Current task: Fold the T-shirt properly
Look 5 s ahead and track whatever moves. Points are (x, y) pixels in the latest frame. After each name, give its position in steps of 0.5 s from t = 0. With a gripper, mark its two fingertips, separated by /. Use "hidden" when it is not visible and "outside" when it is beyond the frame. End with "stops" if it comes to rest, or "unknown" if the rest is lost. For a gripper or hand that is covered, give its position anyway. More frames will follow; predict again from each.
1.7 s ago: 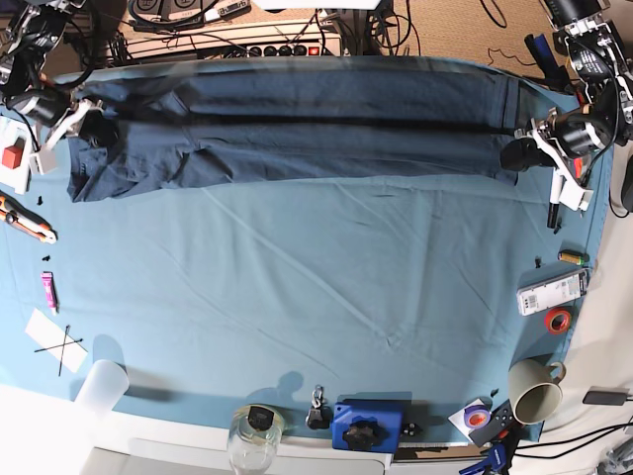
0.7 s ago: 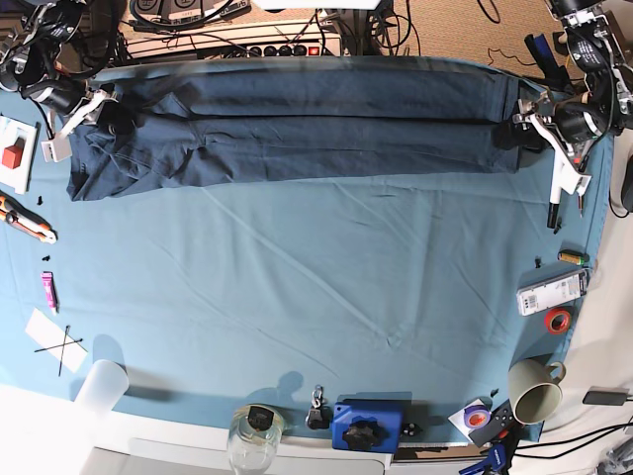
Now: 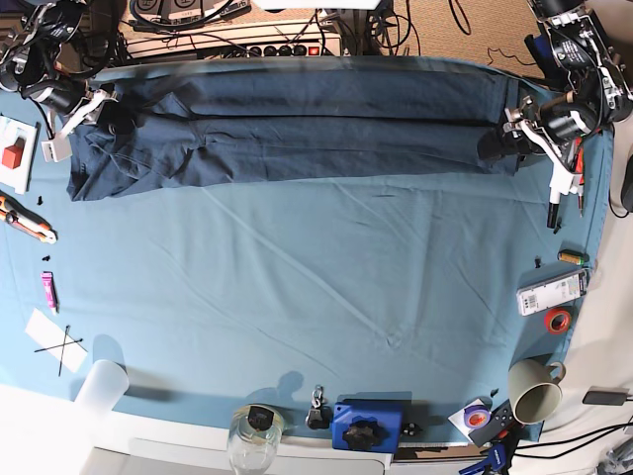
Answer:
dark blue T-shirt: (289, 126) (297, 127) (305, 128) (313, 130) (298, 130) (278, 130) (270, 129) stops
robot's left gripper: (502, 152)/(480, 154) (490, 144)/(487, 144) (550, 163)/(547, 163) (512, 172)/(509, 171) (459, 175)/(456, 173) (342, 156)/(339, 153) (296, 149)/(288, 142) (299, 165)/(278, 150) (357, 150)/(357, 150) (274, 94)/(273, 94) (298, 125)/(297, 124)
robot's right gripper: (136, 120)/(127, 121) (136, 122)/(127, 123) (133, 130)/(124, 131) (131, 144)/(123, 145) (130, 153)/(121, 154) (129, 152)/(120, 153) (129, 152)/(120, 153) (129, 153)/(120, 153) (127, 156)/(118, 157) (126, 158)/(117, 159) (123, 163)/(114, 163)

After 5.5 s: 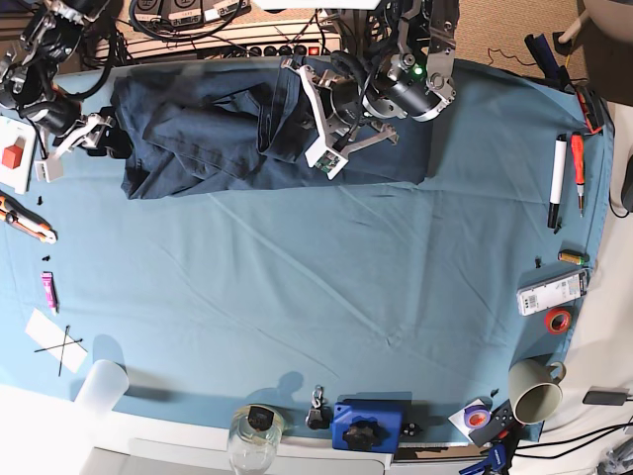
dark blue T-shirt: (270, 129) (272, 129) (273, 134) (238, 154) (189, 171) (207, 166) (227, 162) (237, 161) (241, 160) (243, 158) (244, 155)
robot's left gripper: (298, 124)/(297, 124) (297, 126)/(296, 125) (297, 125)/(296, 125) (297, 125)/(296, 125) (350, 133)/(349, 132) (454, 152)/(453, 152) (486, 149)/(486, 149) (484, 145)/(483, 145) stops
robot's right gripper: (133, 145)/(112, 145) (175, 149)/(164, 147) (187, 142)/(186, 142) (140, 195)/(137, 195) (95, 216)/(92, 216) (143, 220)/(140, 220) (172, 206)/(168, 207) (252, 185)/(249, 188) (292, 174)/(284, 184) (300, 190)/(293, 201) (249, 226)/(241, 233)

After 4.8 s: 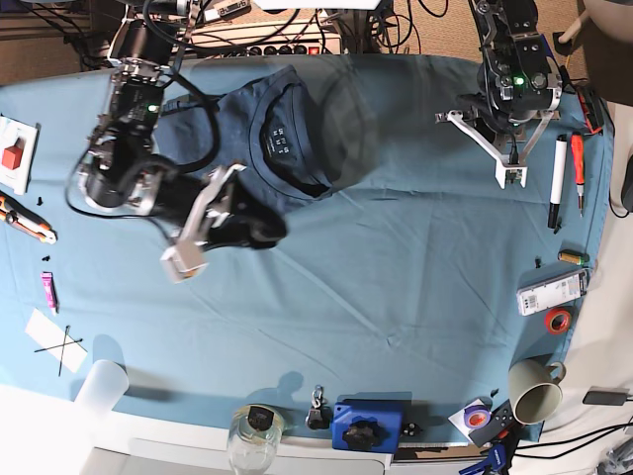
robot's left gripper: (484, 145)/(483, 145) (484, 144)/(483, 144) (472, 146)/(471, 146) (491, 148)/(491, 148) (505, 154)/(504, 153) (518, 141)/(517, 141) (533, 83)/(532, 83) (527, 9)/(527, 9) outside (497, 9)/(496, 9) (503, 31)/(502, 31)
robot's right gripper: (285, 218)/(277, 228) (232, 183)/(232, 183) (231, 134)/(230, 134) (220, 184)/(219, 184) (218, 185)/(218, 185) (177, 158)/(177, 158) (182, 68)/(182, 68) outside outside outside (222, 17)/(221, 17)

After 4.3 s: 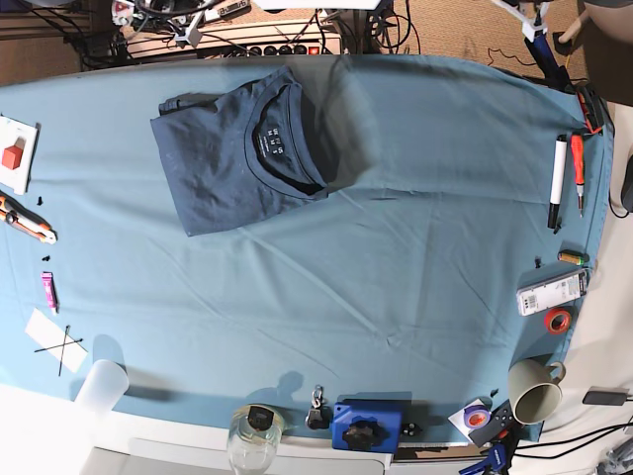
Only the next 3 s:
robot's left gripper: outside (501, 29)/(501, 29) (447, 5)/(447, 5) outside outside outside outside
robot's right gripper: outside (225, 6)/(225, 6) (222, 2)/(222, 2) (225, 1)/(224, 1) (224, 1)/(224, 1) (205, 3)/(205, 3) (207, 5)/(207, 5)

